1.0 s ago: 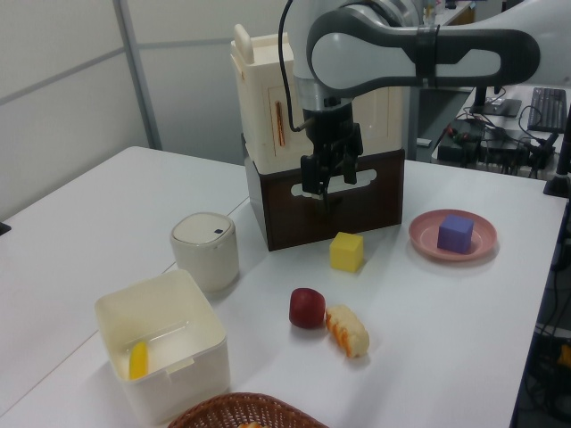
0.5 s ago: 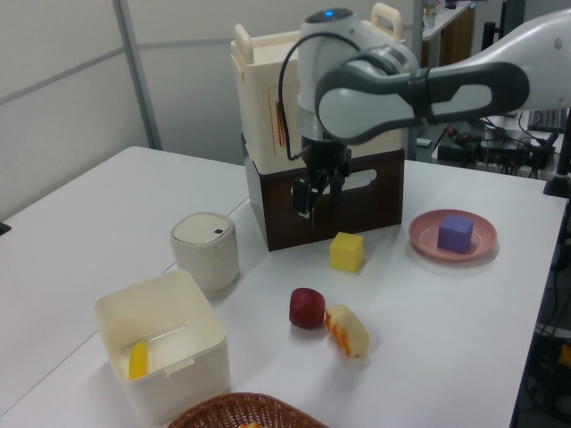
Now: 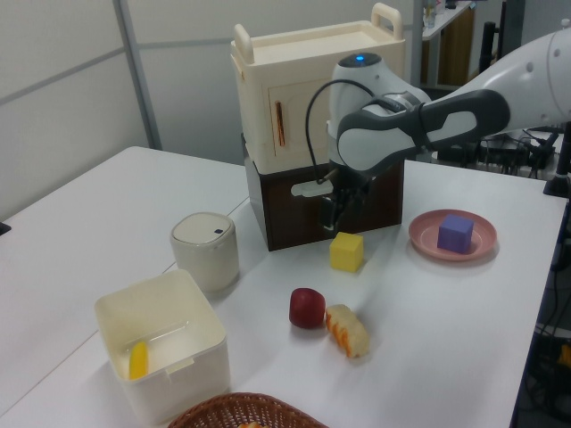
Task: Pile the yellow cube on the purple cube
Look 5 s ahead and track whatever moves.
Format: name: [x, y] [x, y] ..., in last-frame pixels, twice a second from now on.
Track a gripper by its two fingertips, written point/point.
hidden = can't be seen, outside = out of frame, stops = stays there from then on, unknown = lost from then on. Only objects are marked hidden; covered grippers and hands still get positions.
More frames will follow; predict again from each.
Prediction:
yellow cube: [346, 251] [346, 251] [342, 251] [339, 250] [336, 252] [335, 252] [335, 251] [335, 251] [336, 242] [362, 225] [404, 210]
gripper: [353, 214]/[329, 235] [367, 226]/[349, 247] [359, 238]/[342, 259] [355, 237]/[338, 259] [356, 233]/[339, 255] [357, 239]/[341, 261] [353, 234]/[342, 258] [352, 243]/[344, 267] [341, 240]/[336, 257] [367, 226]/[361, 242] [419, 206]/[416, 220]

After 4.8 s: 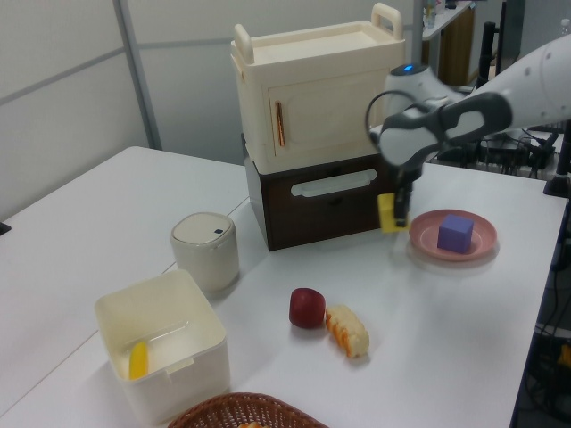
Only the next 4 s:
yellow cube: [393, 212] [426, 207] [451, 202] [459, 201] [461, 209] stops
gripper: [403, 212]/[399, 227] [442, 205]/[440, 218] [467, 202]/[465, 214] [472, 202]/[467, 213] [474, 198]/[466, 214] [474, 193]/[466, 211] [434, 179]/[424, 196] [359, 212]/[340, 232] [351, 197]/[328, 224]

